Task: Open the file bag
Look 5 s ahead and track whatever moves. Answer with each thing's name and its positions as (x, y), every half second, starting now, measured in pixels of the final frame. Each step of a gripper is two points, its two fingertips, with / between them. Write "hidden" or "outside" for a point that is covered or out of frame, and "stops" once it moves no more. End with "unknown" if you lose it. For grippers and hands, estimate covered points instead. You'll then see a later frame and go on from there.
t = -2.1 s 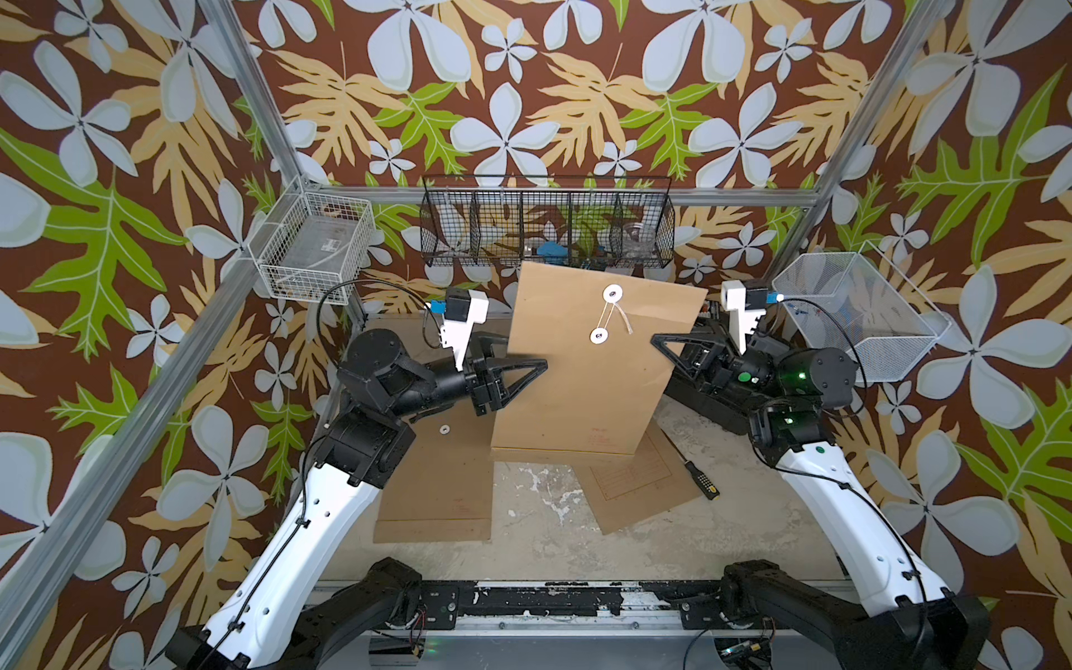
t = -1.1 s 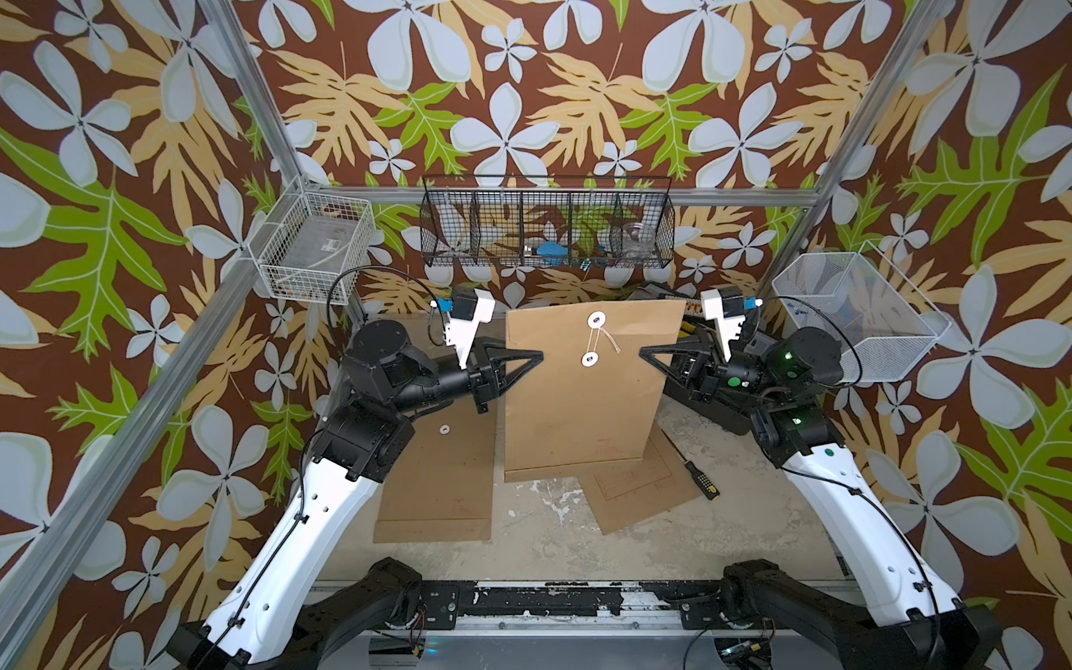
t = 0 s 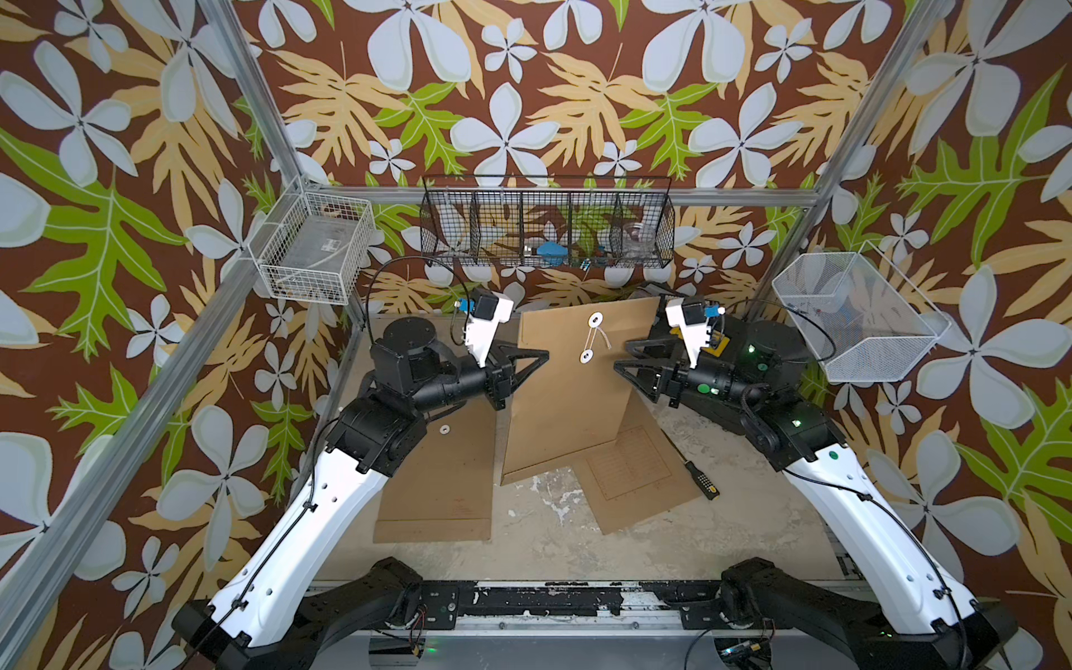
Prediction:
brown string-tie file bag: (571, 385) (570, 385) (569, 385) (570, 390) (571, 394) (569, 398) (563, 400) stops
robot's left gripper: (547, 354)/(548, 355) (556, 365)/(556, 366) (562, 368)/(562, 369) (563, 370)/(563, 371) (557, 366)/(558, 367) (553, 362)/(553, 363) (556, 366)/(556, 367) (557, 372)/(558, 372) (558, 379)/(559, 380) stops
robot's right gripper: (615, 364)/(626, 346) (610, 365)/(618, 346) (607, 362)/(611, 346) (606, 356)/(608, 349) (608, 355)/(608, 354) (596, 364)/(596, 363) (585, 366)/(585, 364) (587, 354)/(587, 353) (601, 348)/(601, 347) (617, 344)/(618, 343) (627, 348)/(628, 348)

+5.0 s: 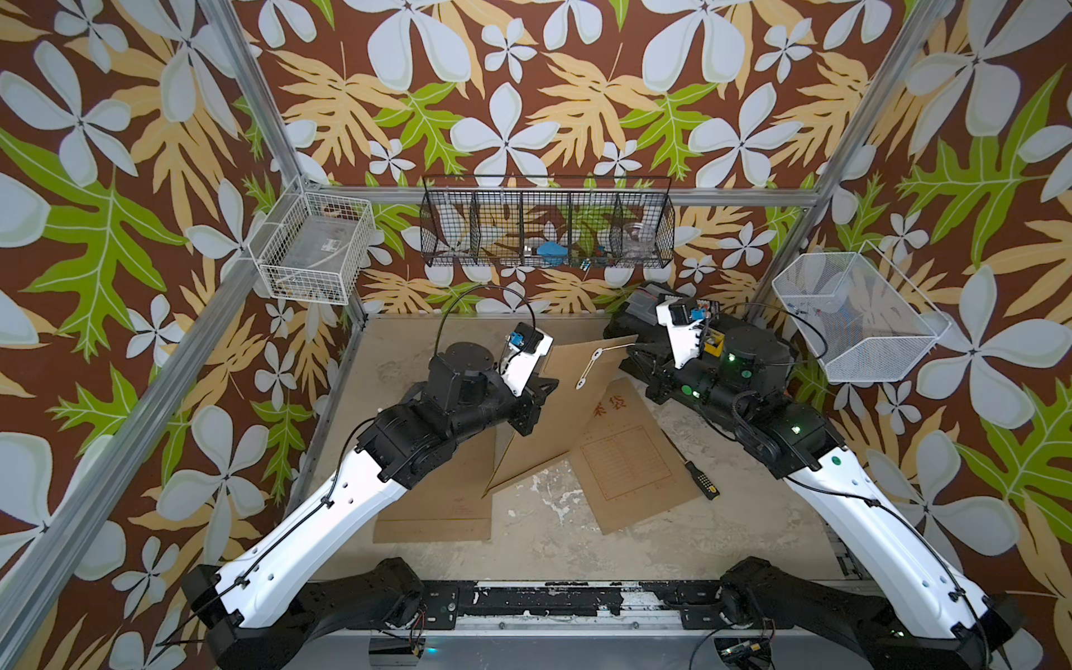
brown string-tie file bag: (559, 407) (569, 397) (575, 394) (580, 392) (579, 388) (575, 380) (564, 381) (561, 385) (563, 392) (563, 399) (563, 404)
robot's left gripper: (556, 383)/(557, 384) (559, 372)/(560, 373) (559, 372)/(559, 372) (561, 365)/(562, 365) (566, 365)/(567, 365) (566, 361)/(568, 362) (559, 362)/(560, 363) (556, 367)/(557, 368) (560, 373)/(561, 373) (563, 382)/(564, 383) (564, 387)/(565, 387)
robot's right gripper: (627, 348)/(628, 348) (626, 347)/(627, 347) (617, 363)/(618, 362) (604, 378)/(605, 377) (592, 384)/(592, 383) (589, 380)/(590, 379) (583, 378)/(583, 377) (583, 375)/(583, 374) (591, 364)/(591, 362) (607, 345)/(608, 344) (624, 336)/(625, 335)

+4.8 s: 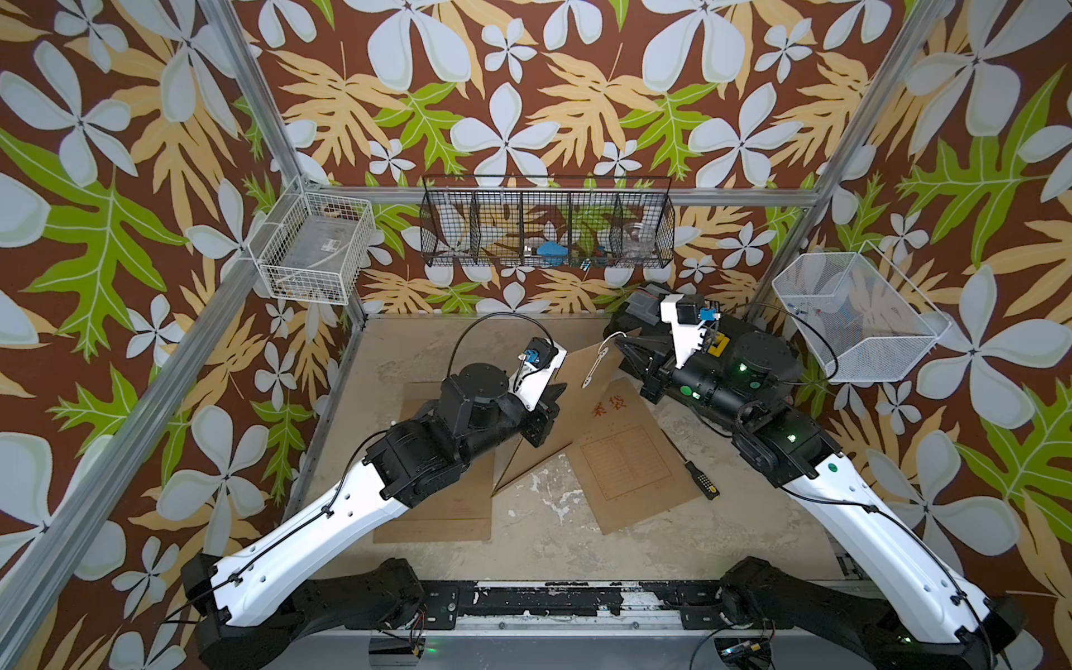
brown string-tie file bag: (563, 404) (564, 405) (565, 407) (573, 409) (578, 408) (576, 402) (572, 390) (572, 372) (571, 353) (565, 340) (554, 340)
robot's left gripper: (564, 386)/(565, 387) (563, 387)/(564, 388) (564, 389)/(565, 390) (578, 391)/(579, 392) (568, 382)/(569, 383) (560, 379)/(561, 379) (546, 370)/(547, 371) (537, 346)/(537, 347) (536, 328)/(536, 328) (528, 318)/(529, 318) (518, 320)/(519, 320)
robot's right gripper: (616, 340)/(617, 339) (635, 332)/(636, 332) (651, 334)/(652, 334) (654, 346)/(655, 345) (647, 352)/(648, 351) (649, 355)/(650, 354) (641, 361)/(642, 360) (626, 369)/(627, 368) (615, 375)/(616, 374) (607, 385)/(608, 384) (582, 408)/(583, 407)

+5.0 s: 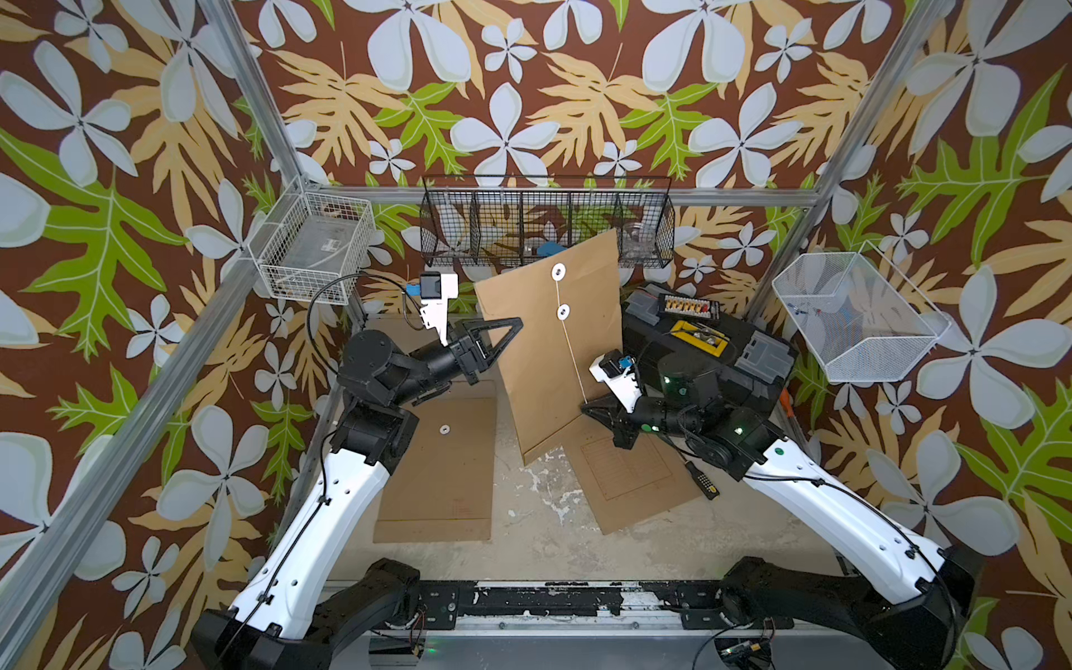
brown string-tie file bag: (554, 340) (534, 338) (521, 343) (507, 347) (524, 353) (533, 357) (535, 359) (538, 362) (543, 366) (554, 375) (567, 392)
robot's left gripper: (518, 320)/(519, 320) (513, 328)/(514, 328) (500, 328)/(501, 328) (495, 334)/(496, 334) (505, 342)/(506, 342) (510, 346)/(511, 347) (511, 343)/(512, 344) (516, 343)/(517, 344) (513, 343)/(514, 344) (532, 351)/(533, 352) (537, 366)/(537, 367)
robot's right gripper: (582, 408)/(583, 407) (560, 399)/(561, 398) (533, 428)/(533, 427) (543, 415)/(544, 413) (594, 383)/(595, 381) (627, 368)/(628, 367) (642, 364)/(643, 364) (631, 372)/(644, 368) (667, 362)/(691, 361) (655, 363)/(666, 339) (643, 376)/(644, 348)

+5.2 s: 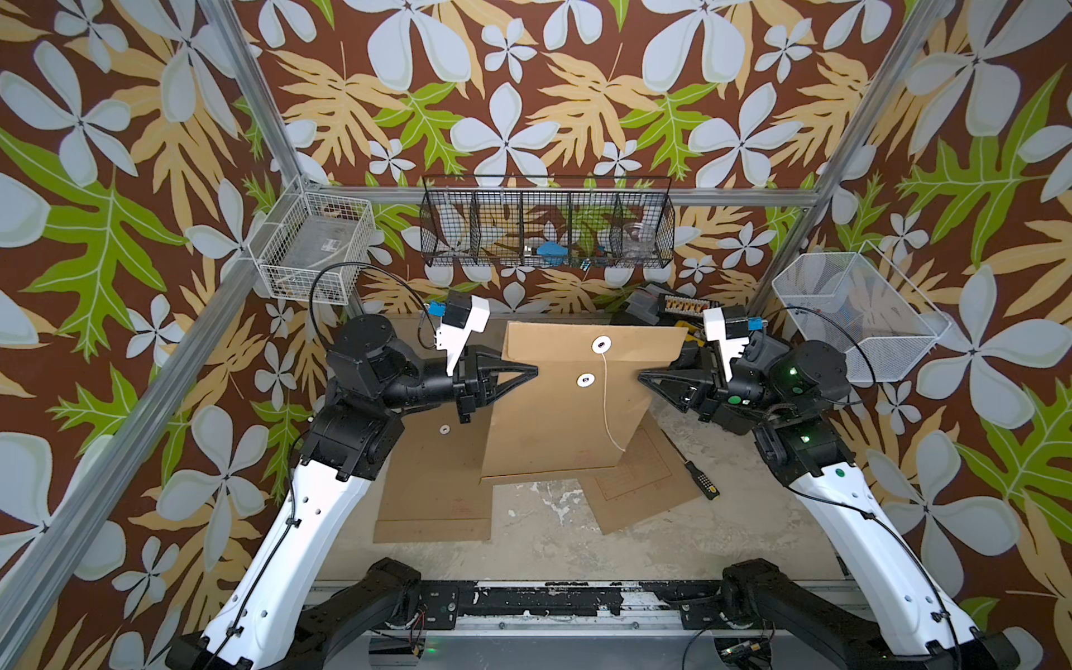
brown string-tie file bag: (573, 400) (579, 398) (591, 362) (583, 363) (532, 406) (508, 455) (515, 469) (503, 464) (498, 464) stops
robot's left gripper: (536, 368)/(536, 369) (532, 366)/(532, 367) (475, 348)/(511, 361) (433, 400)/(445, 392) (428, 413)/(428, 413) (424, 427)/(424, 427) (424, 427)/(424, 426) (424, 428)/(424, 428) (418, 427)/(427, 416) (431, 414)/(435, 410) (467, 457)/(467, 457)
robot's right gripper: (640, 375)/(639, 356) (641, 373)/(640, 367) (642, 353)/(642, 351) (626, 357)/(627, 355) (575, 385)/(575, 384) (555, 420)/(555, 419) (545, 420)/(546, 420) (534, 413)/(535, 413) (531, 419)/(536, 418) stops

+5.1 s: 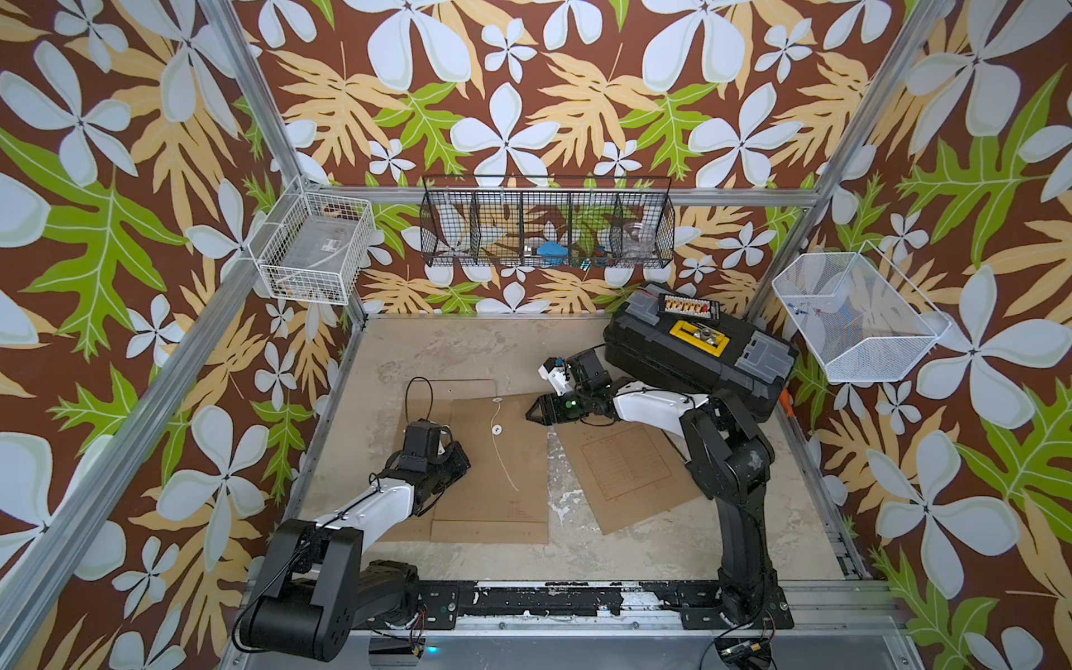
robot's left gripper: (467, 461)/(467, 461) (466, 466)/(466, 465) (464, 466)/(464, 466) (462, 467)/(463, 467) (460, 469)/(460, 468) (454, 415)/(471, 404) (516, 435)/(535, 432) (560, 462)/(583, 461) (569, 467)/(591, 466) stops
robot's right gripper: (527, 416)/(543, 414) (524, 416)/(529, 414) (517, 413)/(517, 413) (512, 395)/(513, 394) (514, 393)/(515, 393) (555, 375)/(569, 370) (630, 434)/(644, 434) (656, 449)/(677, 458) (661, 444)/(695, 458) (657, 450)/(687, 462) (655, 456)/(683, 470)

